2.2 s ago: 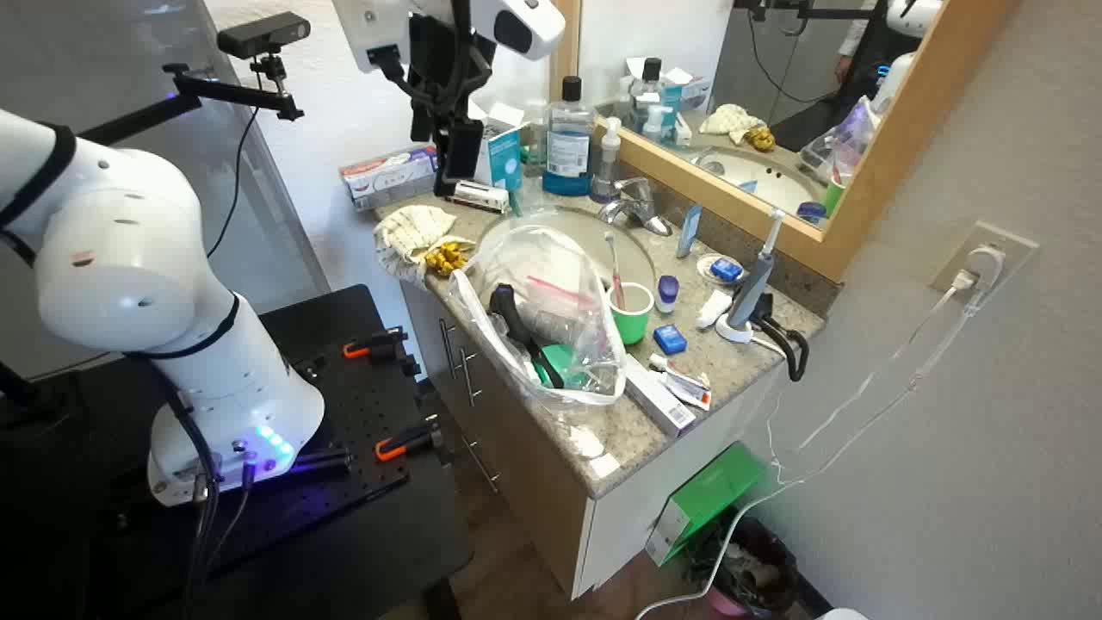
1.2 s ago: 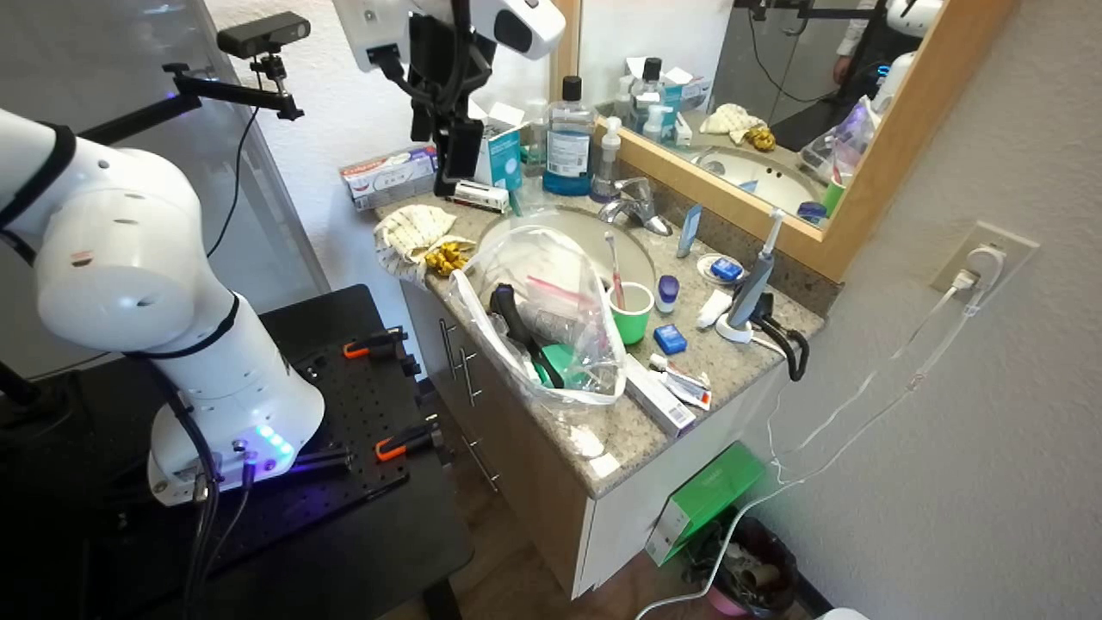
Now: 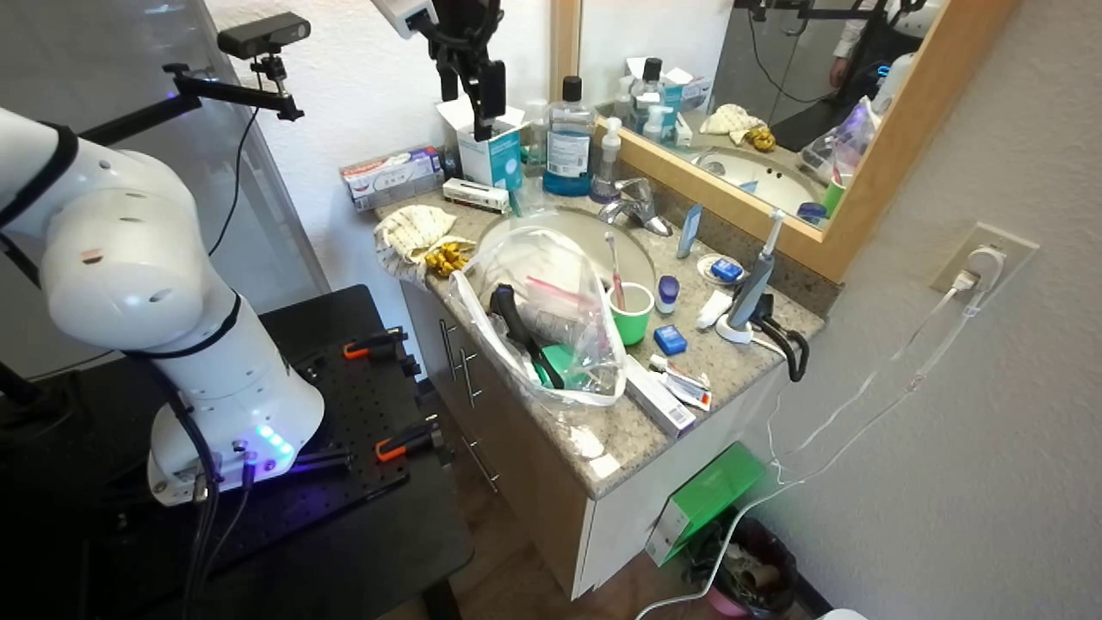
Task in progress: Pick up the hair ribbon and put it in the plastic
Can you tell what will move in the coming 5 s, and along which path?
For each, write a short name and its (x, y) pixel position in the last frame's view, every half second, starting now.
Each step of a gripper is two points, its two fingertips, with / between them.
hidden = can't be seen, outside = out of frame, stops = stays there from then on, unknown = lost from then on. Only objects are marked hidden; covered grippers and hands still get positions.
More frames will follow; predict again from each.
gripper: (484, 137)/(453, 101) (485, 151)/(452, 120) (470, 163)/(435, 137) (477, 188)/(444, 163) (484, 207)/(453, 182) (482, 217)/(451, 193) (485, 217)/(453, 191) (480, 226)/(447, 202) (480, 242)/(449, 219) (472, 261)/(441, 239) (469, 267)/(438, 245)

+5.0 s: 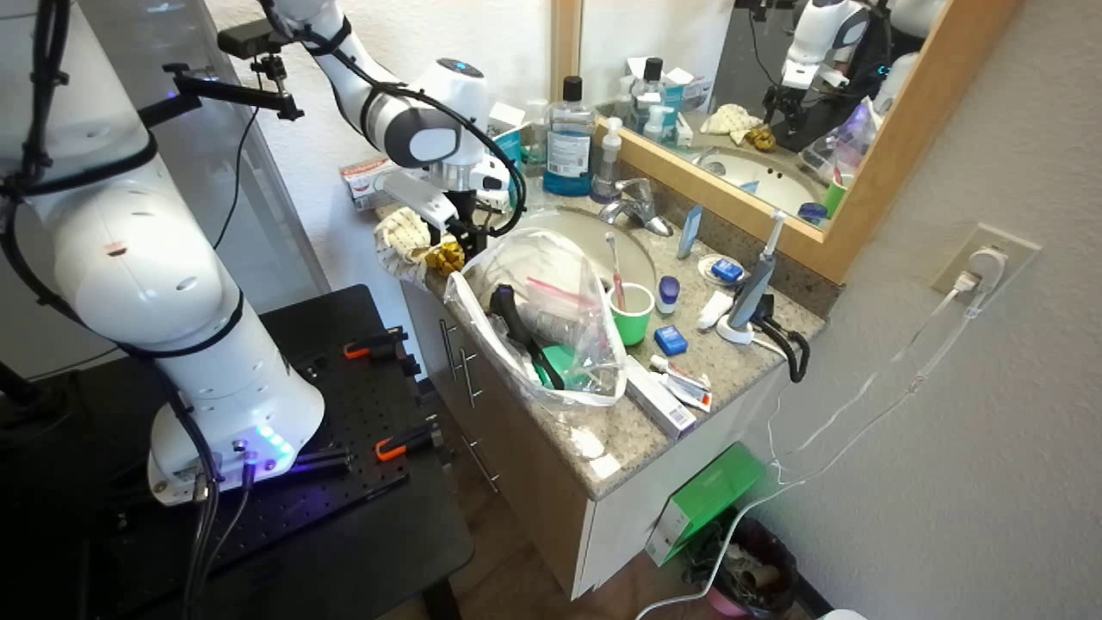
gold satin hair scrunchie: (446, 258) (446, 258) (446, 258) (447, 259) (448, 260) (451, 255) (459, 231) (470, 210) (484, 196) (499, 181) (505, 174)
gripper: (469, 267)/(438, 245) (471, 271)/(439, 251) (476, 272)/(442, 255) (481, 275)/(446, 259) (481, 280)/(455, 266) (477, 273)/(470, 269) (475, 252)/(473, 251) (477, 208)/(475, 208) (493, 189)/(491, 189) (515, 185)/(514, 183) (516, 179)/(514, 177)

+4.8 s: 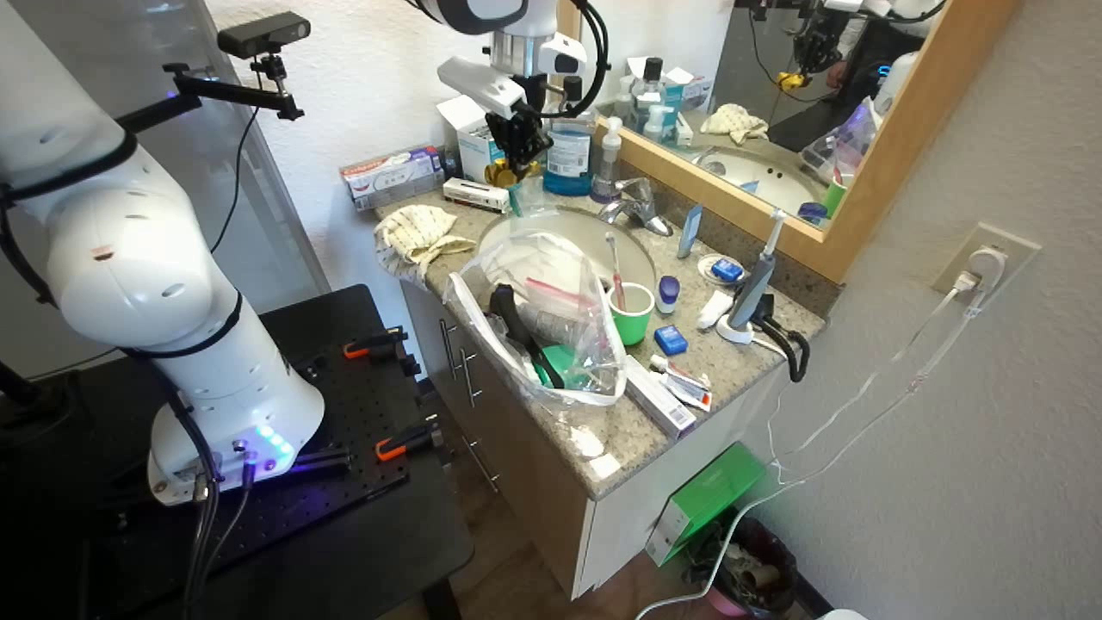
gold satin hair scrunchie: (508, 172) (501, 175) (494, 183) (485, 177) (494, 203) (504, 222) (511, 238) (517, 254) (525, 270) (529, 283) (529, 293)
gripper: (518, 179)/(516, 178) (512, 184)/(510, 182) (505, 191)/(503, 190) (491, 184)/(490, 183) (500, 210)/(499, 208) (507, 227)/(506, 225) (514, 262)/(513, 259) (521, 273)/(520, 270) (529, 281)/(528, 279) (533, 293)/(532, 291) (534, 303)/(532, 298)

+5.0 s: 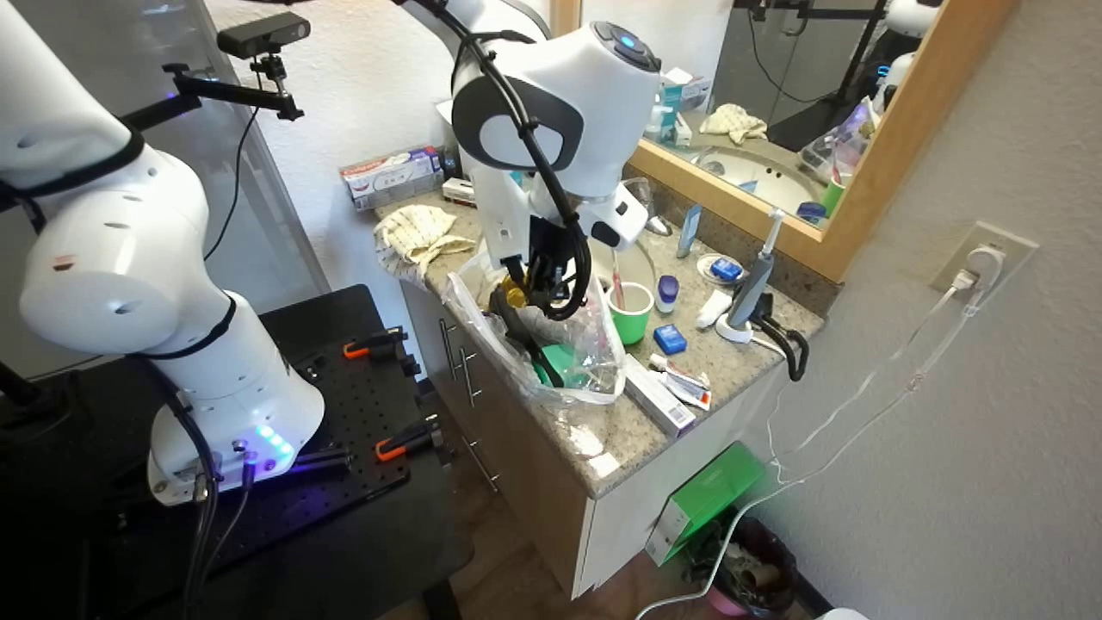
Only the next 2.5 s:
gold satin hair scrunchie: (529, 293) (548, 340) stops
gripper: (534, 303)/(532, 298) (543, 311)/(533, 279) (549, 299)/(530, 253) (538, 257)/(512, 217) (515, 193)/(479, 164) (510, 188)/(473, 161)

